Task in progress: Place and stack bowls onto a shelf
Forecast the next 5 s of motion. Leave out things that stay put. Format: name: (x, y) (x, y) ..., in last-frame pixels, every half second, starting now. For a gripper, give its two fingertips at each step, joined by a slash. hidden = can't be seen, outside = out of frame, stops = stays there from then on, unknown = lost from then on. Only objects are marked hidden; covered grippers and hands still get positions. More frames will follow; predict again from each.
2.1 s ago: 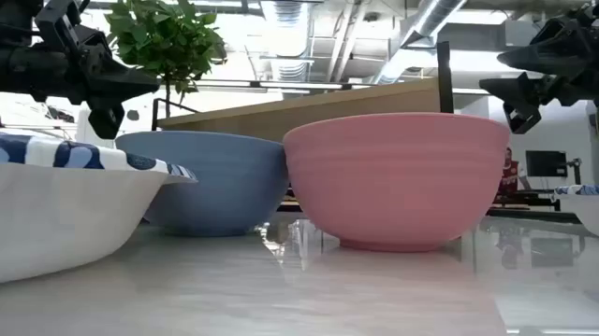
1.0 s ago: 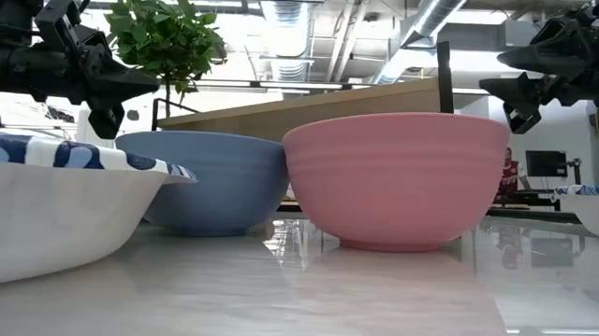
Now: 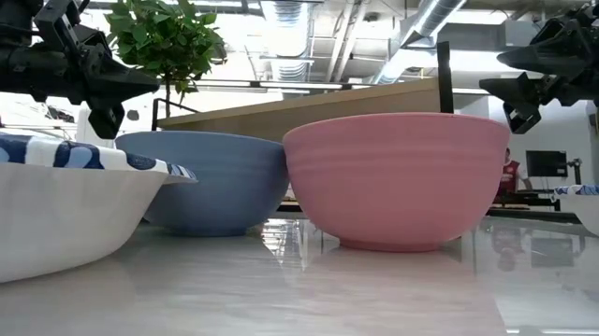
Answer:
robot's left gripper: (155, 85)/(155, 85) (155, 85)/(155, 85) (158, 86)/(158, 86) (157, 86)/(157, 86) (158, 87)/(158, 87) (158, 71)/(158, 70) outside outside (59, 72)/(63, 59) (37, 125)/(32, 110) (16, 170)/(2, 159)
robot's right gripper: (500, 61)/(482, 86) (496, 63)/(480, 88) (496, 63)/(480, 88) (496, 63)/(480, 88) (497, 60)/(482, 89) (494, 58)/(483, 91) (496, 36)/(483, 69) outside outside outside/(499, 14) outside/(497, 22)

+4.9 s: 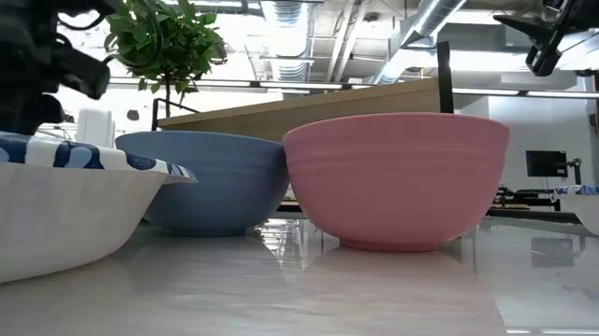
green bowl: hidden hidden hidden hidden hidden hidden (132, 142) (139, 45) (216, 46) (230, 65) (243, 84)
robot's left gripper: (14, 161)/outside (16, 169)/(10, 157) (112, 124)/(89, 114) (126, 163)/(100, 168) (121, 178)/(100, 184) (108, 182)/(108, 182) (95, 125)/(95, 125) (124, 6)/(124, 6) (205, 36)/(205, 36) (216, 71)/(216, 71) (217, 76)/(217, 76)
robot's right gripper: outside/(497, 21) outside/(497, 22) outside/(497, 25) outside/(497, 26) outside/(497, 29) outside/(497, 29) outside/(497, 30) (508, 1)/(497, 33) stops

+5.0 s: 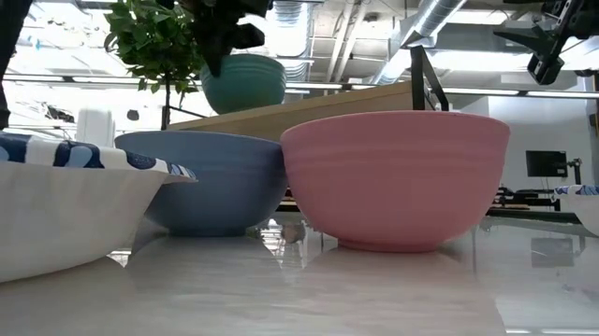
green bowl: (243, 84) (244, 84) (252, 97) stops
blue bowl: (203, 181) (203, 181) (203, 181) (203, 181) (203, 181) (203, 181) (200, 180) (197, 178) (217, 97) (237, 15) (242, 38)
robot's left gripper: (217, 76)/(217, 76) (217, 77)/(217, 77) (225, 80)/(215, 77) (221, 6)/outside (142, 48)/(113, 33) (165, 110)/(132, 105) (131, 159)/(92, 157) (125, 163)/(123, 163) (133, 106)/(133, 106) outside outside
robot's right gripper: (506, 4)/(496, 35) (506, 4)/(496, 35) (506, 4)/(496, 35) (506, 4)/(496, 35) (505, 13)/(496, 43) (506, 13)/(496, 44) (506, 19)/(497, 49) stops

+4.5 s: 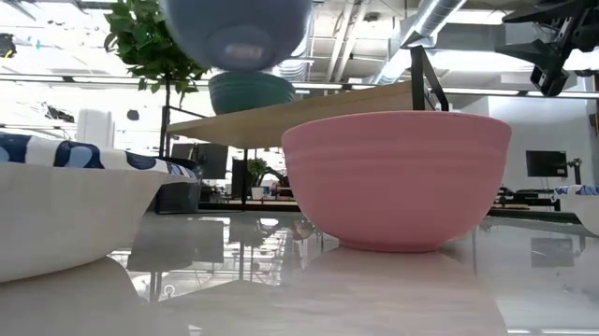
blue bowl: (237, 15) (242, 38) (247, 62) (251, 77) (252, 80) (254, 83) (255, 88) stops
robot's left gripper: outside outside (233, 51)/(233, 51) (239, 59)/(239, 59) (244, 61)/(241, 60) (254, 35)/(253, 33) (263, 58)/(263, 58) (279, 32)/(279, 32) (276, 15)/(259, 5) (317, 53)/(278, 60) (327, 119)/(283, 135)
robot's right gripper: (505, 22)/(497, 51) (505, 22)/(497, 52) (505, 22)/(497, 52) (505, 23)/(497, 53) (505, 24)/(497, 54) (505, 25)/(497, 55) (505, 29)/(498, 58) (505, 29)/(498, 58) (505, 29)/(498, 58) (506, 31)/(498, 60) (506, 38)/(499, 66)

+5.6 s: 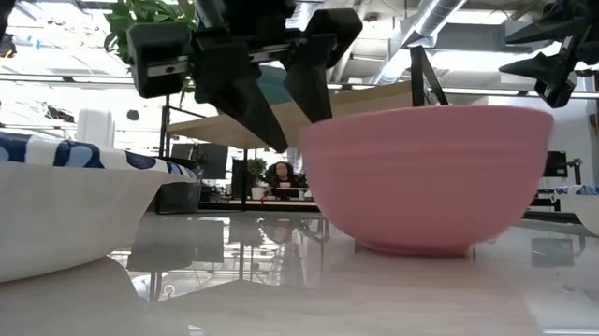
pink bowl: (425, 175) (426, 175) (396, 150) (340, 93) (286, 21) (271, 13) (260, 57) (256, 75) stops
robot's left gripper: (324, 134)/(282, 149) (316, 147)/(291, 155) (303, 162)/(302, 162) (248, 91)/(248, 91) outside outside (264, 40)/(264, 40) (254, 61)/(254, 61) (255, 61)/(254, 60) (251, 44)/(247, 40) outside
robot's right gripper: (506, 41)/(500, 69) (506, 41)/(500, 69) (507, 42)/(500, 70) (507, 43)/(500, 71) (507, 44)/(501, 72) (504, 47)/(499, 74) (503, 48)/(499, 75) (503, 48)/(499, 75) (503, 49)/(499, 75) (504, 49)/(499, 76) (504, 53)/(500, 80)

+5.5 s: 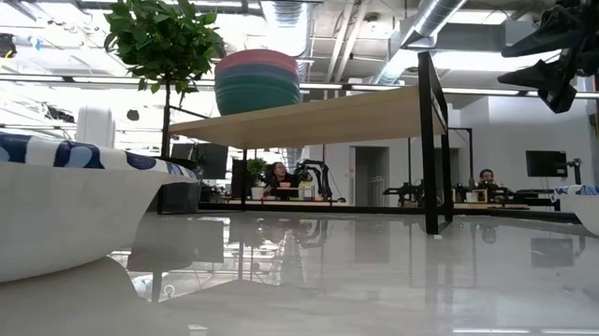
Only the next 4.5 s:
red bowl: hidden hidden hidden hidden hidden hidden (284, 0) (277, 0) (269, 11) (265, 37)
white paper bowl with blue pattern: (61, 203) (61, 203) (61, 203) (94, 202) stops
robot's left gripper: outside outside outside outside outside outside outside (252, 5)/(252, 5) outside (263, 29)/(263, 29)

